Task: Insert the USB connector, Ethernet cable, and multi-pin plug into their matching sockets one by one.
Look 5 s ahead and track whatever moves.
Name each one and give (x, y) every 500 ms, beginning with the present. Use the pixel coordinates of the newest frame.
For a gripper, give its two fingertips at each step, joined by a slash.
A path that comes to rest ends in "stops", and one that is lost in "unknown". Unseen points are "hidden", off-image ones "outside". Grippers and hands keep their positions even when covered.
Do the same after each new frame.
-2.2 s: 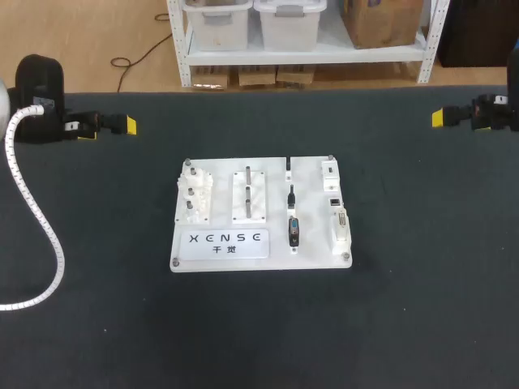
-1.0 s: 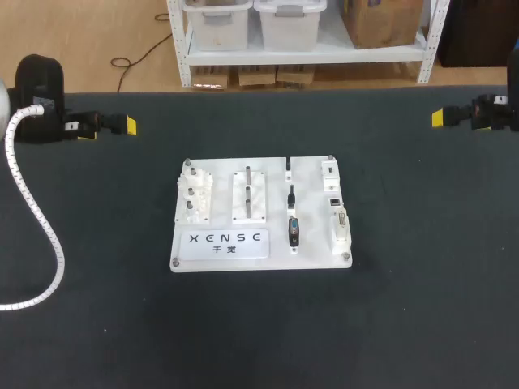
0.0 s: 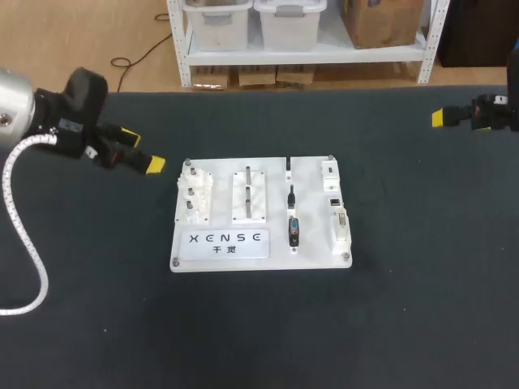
robot's left gripper: (137, 143)/(160, 166) (166, 152)/(170, 187) (176, 151)/(170, 182) stops
robot's right gripper: (435, 122)/(472, 124) (435, 122)/(472, 124) (435, 122)/(472, 124) (435, 122)/(472, 124) (435, 122)/(472, 124) (435, 122)/(472, 124) (385, 110)/(424, 110) (304, 123)/(349, 125) (278, 145)/(325, 145) (272, 154)/(318, 154) (273, 154)/(319, 154)

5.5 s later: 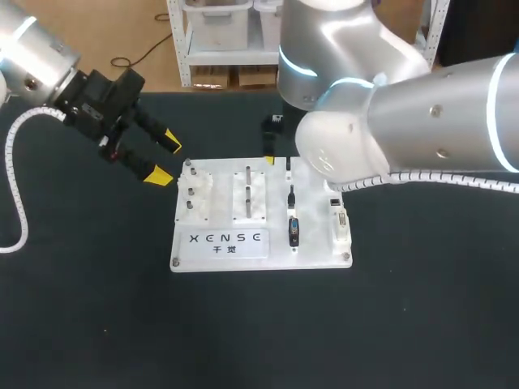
black USB connector: (288, 164) (288, 164) (288, 164) (292, 157) (298, 147) (324, 153) (335, 160) stops
robot's right gripper: (276, 163)/(322, 166) (274, 163)/(316, 164) (284, 165)/(300, 165) (287, 163)/(291, 163) (299, 146)/(303, 146) (334, 153)/(338, 153) (334, 160)/(339, 160) stops

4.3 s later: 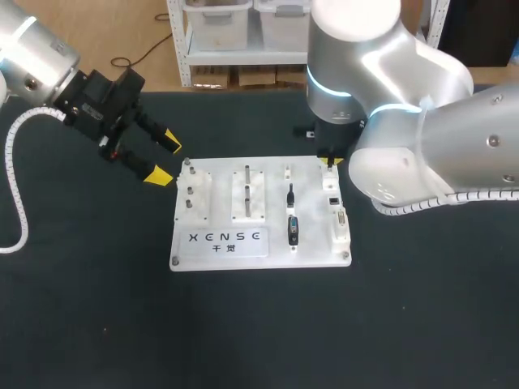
robot's right gripper: (330, 161)/(335, 161) (331, 161)/(335, 161) (332, 160)/(336, 160) (330, 160)/(334, 160) (332, 161)/(336, 161) (332, 166)/(337, 166) (326, 162)/(334, 162) (295, 155)/(337, 155) (278, 189)/(326, 188) (287, 196)/(305, 196) (289, 196)/(296, 196)

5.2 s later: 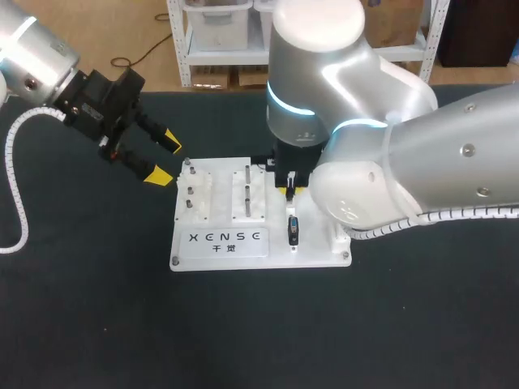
black Ethernet plug: (289, 193) (322, 185) (335, 184) (335, 187) (336, 191) stops
robot's right gripper: (288, 191)/(295, 191) (320, 176)/(327, 176) (339, 185)/(346, 185) (336, 190)/(343, 190) (335, 190)/(342, 190) (334, 189)/(341, 189) (336, 192)/(343, 193) (334, 195)/(341, 195) (312, 168)/(342, 169) (275, 201)/(327, 200) (272, 224)/(322, 223)

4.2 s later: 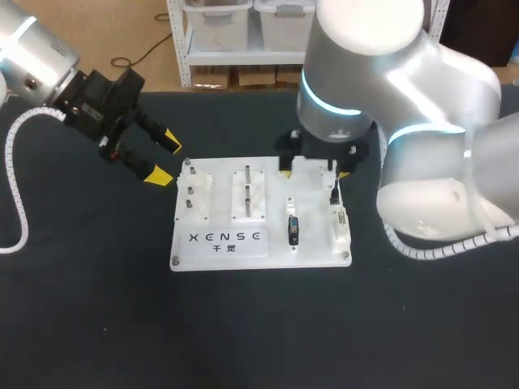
black and blue multi-pin plug: (294, 230) (294, 230) (294, 230) (293, 226) (307, 205) (331, 200) (341, 205) (342, 208) stops
robot's right gripper: (292, 175)/(337, 176) (273, 214)/(324, 213) (273, 227)/(318, 226) (291, 230)/(300, 229) (298, 200)/(308, 200) (332, 198)/(342, 198) (340, 206)/(349, 206) stops

